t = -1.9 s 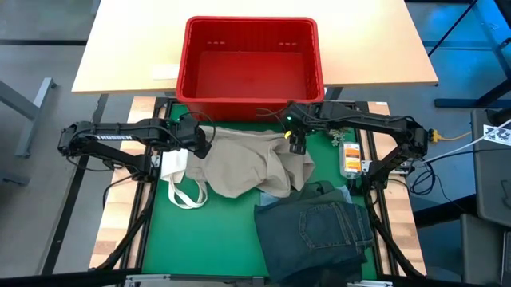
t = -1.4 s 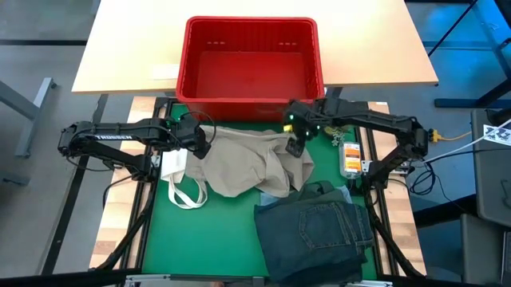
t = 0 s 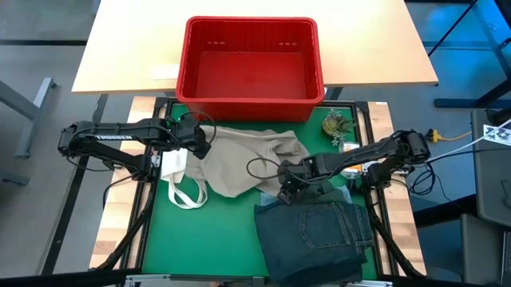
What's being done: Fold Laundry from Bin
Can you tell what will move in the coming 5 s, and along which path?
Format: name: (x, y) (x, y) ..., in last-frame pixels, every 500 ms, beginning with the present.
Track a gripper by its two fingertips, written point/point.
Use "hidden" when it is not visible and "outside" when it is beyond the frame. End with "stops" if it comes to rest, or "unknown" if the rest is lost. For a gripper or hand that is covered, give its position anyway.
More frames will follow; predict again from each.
beige shorts: (248, 159) (247, 157) (248, 158) (259, 160) (263, 186) (267, 206) (269, 195) stops
left gripper: (192, 149)/(194, 149) (192, 147)/(194, 147) (195, 144)/(197, 144) (200, 130)/(201, 132) (196, 156)/(196, 159) (189, 180)/(190, 183) (198, 164)/(200, 165) (187, 146)/(202, 155) (183, 139)/(201, 150) (180, 135)/(200, 147) (181, 135)/(200, 147)
right gripper: (283, 187)/(297, 194) (287, 191)/(291, 192) (294, 185)/(296, 187) (310, 175)/(311, 176) (327, 183)/(327, 185) (343, 208)/(343, 210) (333, 206)/(334, 208) (330, 206)/(331, 209) (332, 204)/(331, 213) (335, 200)/(331, 218) (329, 211)/(324, 230)

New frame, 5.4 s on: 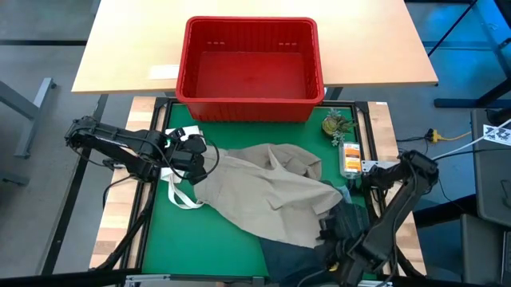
beige shorts: (270, 193) (270, 193) (270, 192) (270, 192) (270, 192) (270, 192) (270, 192) (269, 193) (268, 193) (267, 201) (271, 208)
left gripper: (181, 135)/(200, 147) (181, 135)/(200, 147) (182, 145)/(201, 155) (181, 167)/(199, 178) (177, 181)/(198, 193) (178, 185)/(198, 196) (184, 188)/(201, 199) (193, 193)/(202, 199) (199, 197)/(201, 199) (191, 199)/(193, 202) (189, 209)/(190, 211)
right gripper: (324, 220)/(319, 239) (322, 222)/(324, 238) (324, 221)/(328, 236) (326, 221)/(329, 234) (327, 222)/(330, 234) (327, 222)/(330, 233) (328, 224)/(330, 231) (329, 225)/(330, 230) (331, 224)/(332, 227) (343, 225)/(344, 227) (353, 241)/(354, 243)

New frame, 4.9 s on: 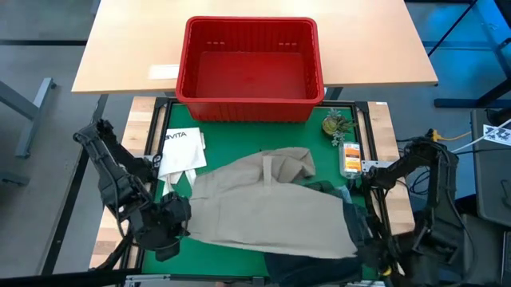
beige shorts: (271, 209) (270, 203) (259, 189) (252, 184) (263, 203) (272, 217) (274, 220) (277, 224) stops
left gripper: (188, 209)/(189, 211) (192, 210)/(193, 212) (193, 186)/(194, 189) (197, 185)/(197, 187) (193, 222)/(194, 225) (192, 240)/(195, 244) (196, 227)/(206, 236) (200, 214)/(218, 227) (208, 196)/(227, 204) (217, 173)/(236, 173) (222, 160)/(243, 158)
right gripper: (353, 242)/(354, 245) (354, 236)/(354, 238) (342, 193)/(342, 196) (336, 176)/(336, 178) (352, 215)/(353, 217) (361, 238)/(362, 244) (355, 230)/(355, 245) (348, 222)/(347, 247) (330, 193)/(327, 217) (307, 158)/(307, 176) (290, 152)/(300, 162)

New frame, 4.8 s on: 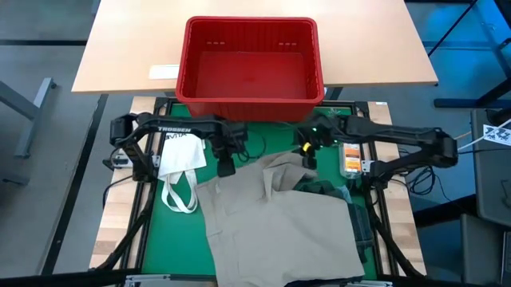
beige shorts: (278, 226) (278, 226) (278, 226) (278, 226) (278, 226) (278, 226) (278, 226) (278, 226) (278, 225) (278, 221) (275, 204)
left gripper: (222, 160)/(242, 159) (223, 160)/(243, 157) (223, 159)/(244, 156) (223, 159)/(244, 156) (223, 159)/(244, 156) (223, 159)/(244, 156) (223, 159)/(244, 156) (223, 161)/(244, 158) (223, 170)/(241, 168) (224, 173)/(227, 172) (223, 163)/(226, 162)
right gripper: (297, 147)/(303, 162) (281, 156)/(296, 163) (282, 162)/(302, 163) (286, 164)/(306, 165) (289, 166)/(307, 167) (291, 164)/(307, 166) (291, 164)/(302, 166) (291, 164)/(295, 165) (291, 163)/(294, 164) (292, 157)/(295, 158) (303, 154)/(305, 155)

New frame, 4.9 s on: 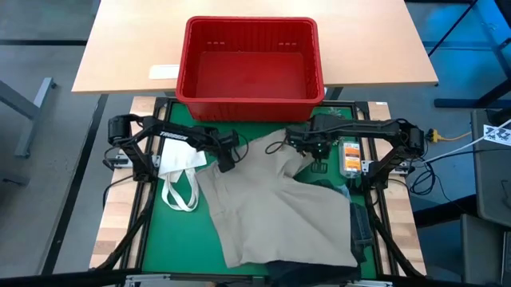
right gripper: (303, 154)/(305, 155) (303, 154)/(306, 155) (291, 150)/(306, 154) (286, 146)/(305, 149) (283, 153)/(303, 151) (288, 156)/(301, 157) (296, 156)/(304, 158) (295, 152)/(306, 155) (283, 128)/(299, 136) (279, 128)/(295, 136) (291, 130)/(304, 140)

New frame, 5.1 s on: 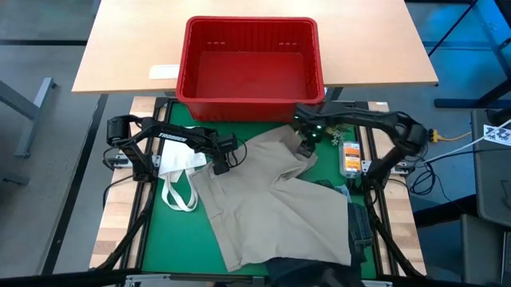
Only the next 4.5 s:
left gripper: (218, 166)/(221, 165) (218, 166)/(221, 165) (218, 166)/(221, 165) (218, 166)/(221, 165) (218, 166)/(221, 165) (218, 166)/(221, 165) (218, 165)/(229, 164) (218, 164)/(237, 163) (224, 192)/(240, 199) (230, 221)/(243, 238)
right gripper: (293, 131)/(305, 141) (299, 139)/(305, 146) (298, 152)/(301, 155) (298, 149)/(300, 152) (305, 145)/(308, 148) (309, 147)/(311, 150) (309, 146)/(316, 153) (310, 146)/(321, 157) (322, 174)/(329, 190) (336, 203)/(338, 225)

